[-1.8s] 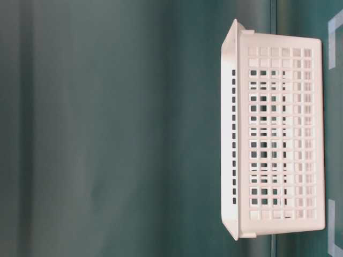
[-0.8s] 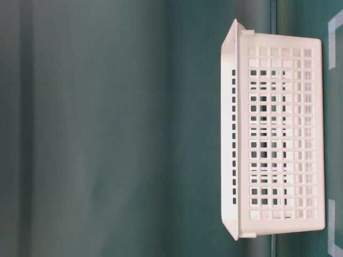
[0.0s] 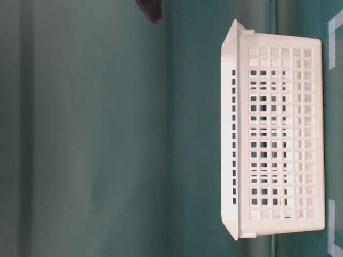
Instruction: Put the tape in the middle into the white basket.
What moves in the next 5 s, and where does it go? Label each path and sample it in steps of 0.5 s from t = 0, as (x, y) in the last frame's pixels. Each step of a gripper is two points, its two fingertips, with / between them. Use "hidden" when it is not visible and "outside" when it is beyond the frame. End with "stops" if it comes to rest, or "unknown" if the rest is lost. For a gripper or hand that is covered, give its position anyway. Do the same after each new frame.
black robot gripper: (160, 20)/(154, 22) (206, 45)/(194, 59) (237, 60)/(221, 75) (274, 81)/(251, 94) (310, 101)/(281, 113) (338, 115)/(309, 123) (342, 123)/(341, 127) (342, 131)/(342, 130) stops

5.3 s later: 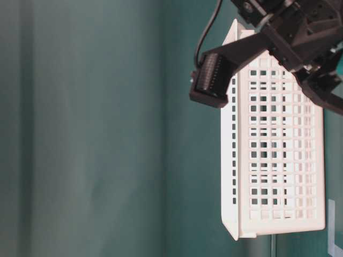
teal tape roll: hidden (327, 135) (295, 130) (263, 124) (231, 119) (213, 110) (206, 101) (202, 95) (232, 94) (301, 93) (304, 93)
black robot gripper: (342, 134)/(342, 132) (341, 139)/(323, 136) (306, 134)/(291, 131) (271, 129)/(258, 126) (237, 124)/(226, 121) (217, 119)/(211, 115) (210, 110)/(205, 108) (204, 105)/(200, 103) (202, 105)/(198, 103) (196, 104)/(193, 102) (191, 82)/(185, 85)

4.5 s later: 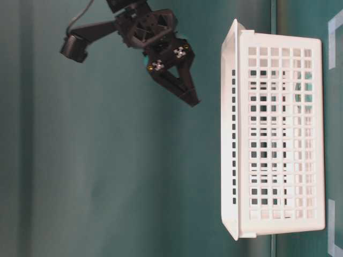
black robot gripper: (196, 104)/(192, 102) (191, 81)/(184, 84) (185, 58)/(176, 65) outside outside outside outside outside outside outside outside

